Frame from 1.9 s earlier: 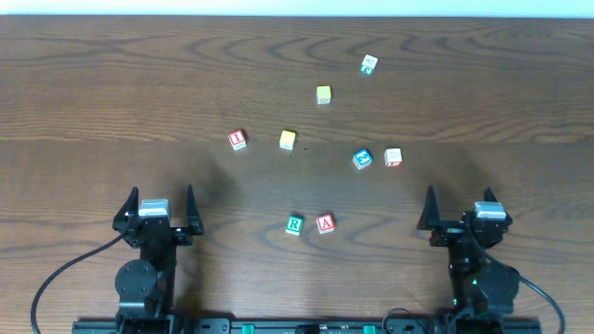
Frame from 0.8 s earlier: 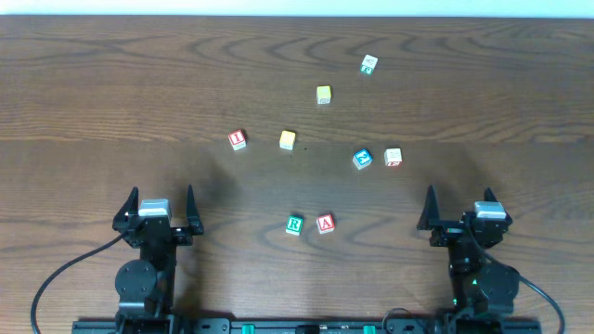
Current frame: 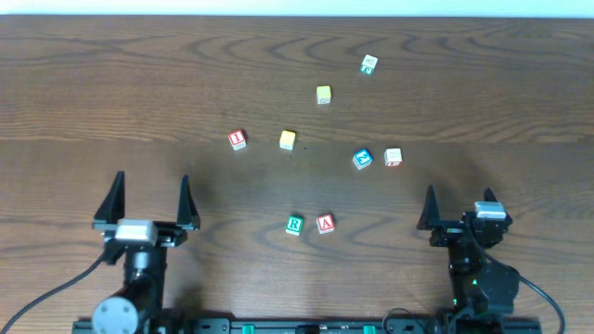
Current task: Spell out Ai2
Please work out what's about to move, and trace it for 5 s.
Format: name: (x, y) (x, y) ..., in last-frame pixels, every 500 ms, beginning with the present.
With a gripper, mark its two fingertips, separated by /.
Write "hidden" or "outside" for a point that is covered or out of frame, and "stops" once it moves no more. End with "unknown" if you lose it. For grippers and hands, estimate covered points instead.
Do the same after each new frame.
robot's left gripper: (123, 173)/(183, 176) (78, 165)/(153, 172) (141, 76)/(200, 82) (175, 81)/(224, 85) (170, 120)/(217, 125) (168, 155)/(214, 158) (167, 154)/(214, 155) stops
robot's right gripper: (432, 187)/(484, 189) (432, 187)/(484, 189) (439, 180)/(494, 179) (453, 127)/(511, 132) (388, 155)/(434, 161) (339, 200)/(381, 198) (311, 234)/(349, 225) (316, 235)/(351, 221) (320, 227)/(336, 220) (322, 216)/(333, 212) (319, 193)/(329, 190)

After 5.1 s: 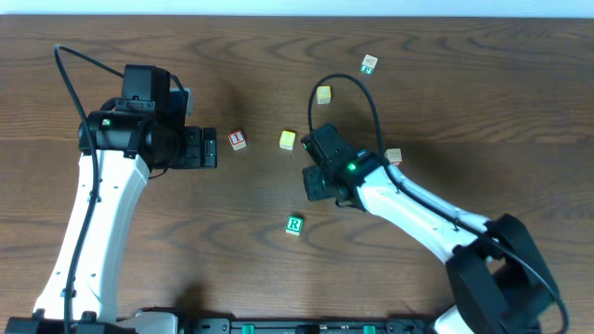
yellow block: (288, 140) (288, 140) hidden hidden hidden hidden (286, 121) stops
robot's left gripper: (167, 151)/(214, 151) (168, 149)/(214, 149) (168, 147)/(214, 147) (168, 147)/(214, 147) (168, 146)/(214, 146) (168, 146)/(214, 148) (159, 139)/(206, 138) (187, 137)/(229, 138) (218, 140)/(258, 131) (220, 144)/(257, 134) (224, 138)/(249, 131)
robot's right gripper: (315, 184)/(325, 182) (289, 155)/(298, 153) (283, 154)/(293, 153) (282, 142)/(292, 141) (292, 135)/(302, 135) (273, 154)/(290, 152) (301, 121)/(335, 119) (374, 109)/(414, 115) (375, 112)/(418, 117) (377, 113)/(421, 119) (419, 106)/(469, 119)

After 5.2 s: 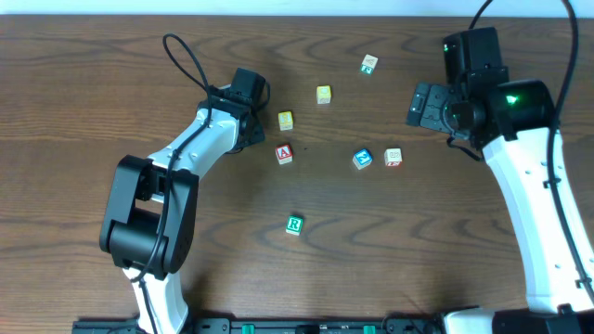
robot's left gripper: (224, 139)/(249, 132) (233, 139)/(242, 136) (242, 146)/(252, 145) (281, 133)/(291, 135) (296, 126)/(306, 130) (296, 137)/(306, 139) (302, 140)/(312, 140) (299, 138)/(313, 139) (295, 139)/(313, 140) (276, 138)/(301, 133) (274, 157)/(293, 152)
robot's right gripper: (420, 107)/(472, 120) (420, 107)/(473, 121) (419, 105)/(473, 119) (420, 104)/(474, 118) (427, 108)/(480, 123) (427, 111)/(480, 126) (427, 112)/(480, 126) (427, 113)/(480, 128) (427, 114)/(480, 128) stops

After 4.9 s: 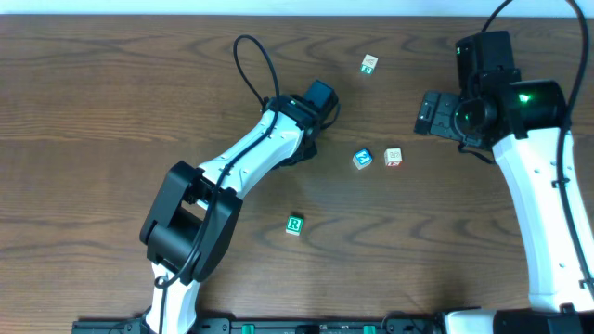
robot's left gripper: (274, 156)/(293, 151) (275, 158)/(294, 153) (273, 156)/(291, 151) (275, 164)/(291, 159) (276, 150)/(290, 148) (274, 145)/(285, 144) (276, 139)/(288, 140) (277, 139)/(291, 141) (273, 131)/(289, 133) (254, 126)/(271, 127) (252, 141)/(263, 141)

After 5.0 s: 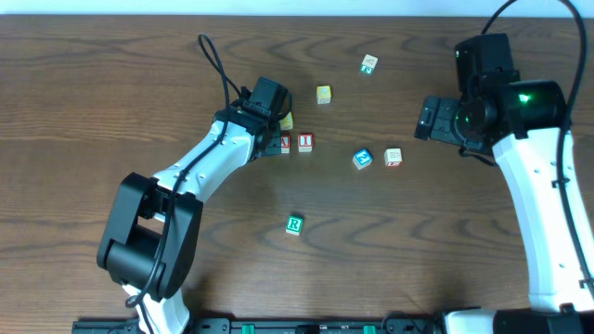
robot's left gripper: (252, 141)/(263, 141) (256, 146)/(266, 145) (259, 144)/(271, 144) (260, 143)/(272, 143) (260, 145)/(272, 145) (264, 145)/(278, 144) (263, 144)/(280, 143) (263, 142)/(283, 141) (258, 140)/(278, 139) (203, 107)/(248, 102) (186, 111)/(233, 106)
robot's right gripper: (428, 124)/(482, 138) (428, 125)/(482, 139) (428, 125)/(482, 139) (428, 125)/(482, 139) (428, 125)/(482, 139) (428, 125)/(482, 139) (428, 125)/(482, 139) (428, 125)/(482, 139) (428, 125)/(482, 139) (399, 156)/(441, 176) (361, 148)/(383, 179)

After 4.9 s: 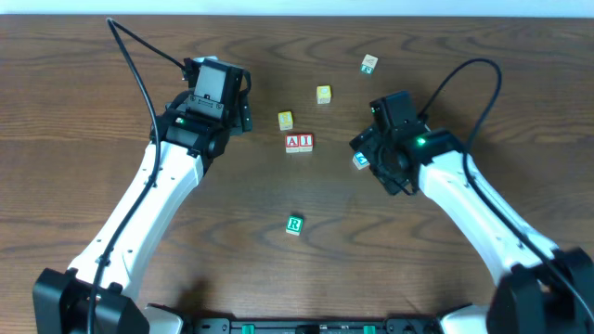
blue number 2 block: (362, 159) (362, 159) (362, 159) (362, 159) (360, 158) (360, 158) (350, 142) (342, 139) (336, 141) stops
robot's right gripper: (360, 144)/(384, 174) (355, 152)/(372, 180) (359, 148)/(372, 171) (360, 143)/(372, 166) (360, 152)/(367, 163) (358, 155)/(365, 162) (354, 136)/(363, 140) (335, 138)/(345, 139) (328, 136)/(341, 138) (327, 134)/(350, 136) (336, 123)/(369, 123)

